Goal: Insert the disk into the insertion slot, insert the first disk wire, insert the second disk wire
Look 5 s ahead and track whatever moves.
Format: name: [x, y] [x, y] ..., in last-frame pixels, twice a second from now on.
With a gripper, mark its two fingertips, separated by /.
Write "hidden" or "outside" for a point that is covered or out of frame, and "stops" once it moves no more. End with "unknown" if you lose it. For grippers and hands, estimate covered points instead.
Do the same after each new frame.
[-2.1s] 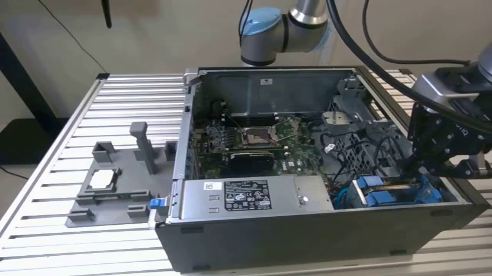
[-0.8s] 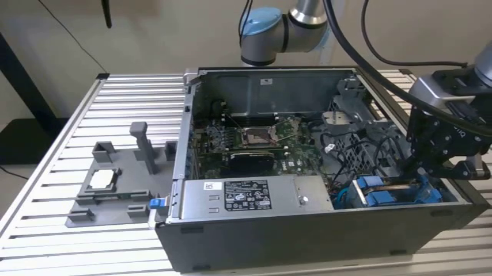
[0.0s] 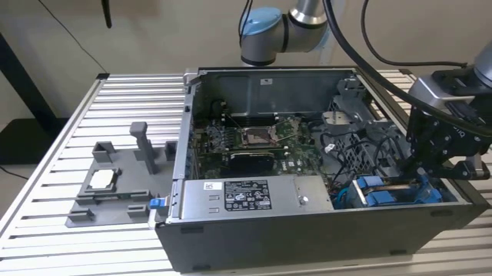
gripper: [406, 171]/[409, 176] [406, 171]/[409, 176] [406, 171]/[409, 176] [406, 171]/[409, 175] [406, 171]/[409, 176] [405, 172]/[408, 177] [404, 173]/[407, 178] [403, 173]/[407, 179] [405, 168]/[411, 177] [410, 161]/[416, 170] [415, 153]/[421, 162]

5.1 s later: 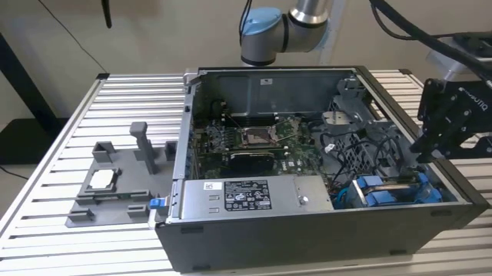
gripper: [416, 151]/[422, 161] [418, 149]/[424, 158] [418, 149]/[424, 158] [412, 142]/[418, 151] [404, 133]/[410, 141] [398, 124]/[403, 132] [392, 125]/[396, 133] [380, 126]/[385, 133] [370, 126]/[374, 134] [364, 126]/[369, 134] [360, 126]/[364, 134]

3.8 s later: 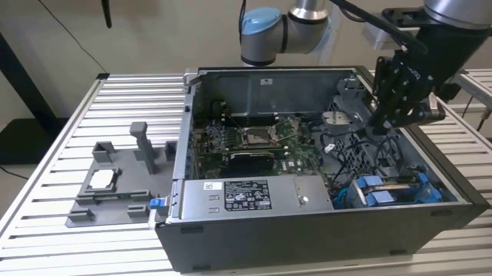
gripper: [373, 126]/[377, 134] [367, 126]/[371, 134] [362, 126]/[366, 134] [358, 126]/[362, 134] [361, 130]/[365, 138] [360, 130]/[364, 137] [357, 127]/[362, 134] [356, 127]/[361, 134] stops

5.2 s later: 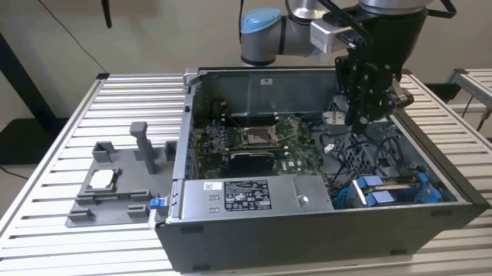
gripper: [351, 124]/[357, 131] [352, 126]/[358, 132] [352, 129]/[359, 135] [352, 129]/[359, 136] [351, 130]/[357, 136] [351, 130]/[358, 136] [353, 132]/[356, 134] [353, 132]/[356, 134] [356, 135]/[358, 137] [360, 139]/[363, 141] [365, 144]/[367, 146]

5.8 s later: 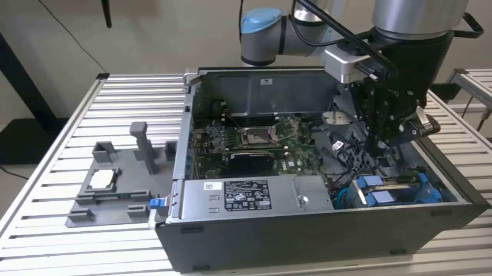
gripper: [372, 152]/[375, 154] [376, 157]/[379, 160] [375, 155]/[377, 157] [373, 151]/[375, 153] [374, 151]/[377, 154] [376, 151]/[379, 154] [381, 151]/[384, 154] [387, 151]/[390, 154] [387, 149]/[389, 152] [390, 154]/[393, 157] [395, 159]/[397, 162]

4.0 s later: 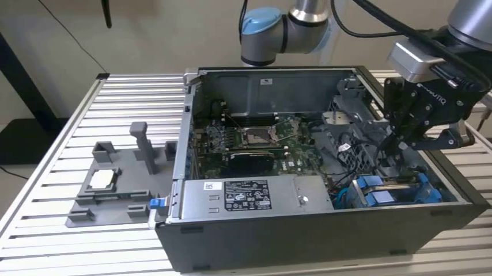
gripper: [387, 149]/[389, 152] [390, 154]/[393, 157] [395, 159]/[397, 162] [395, 160]/[397, 163] [392, 156]/[395, 159] [393, 161]/[396, 164] [393, 164]/[395, 168] stops

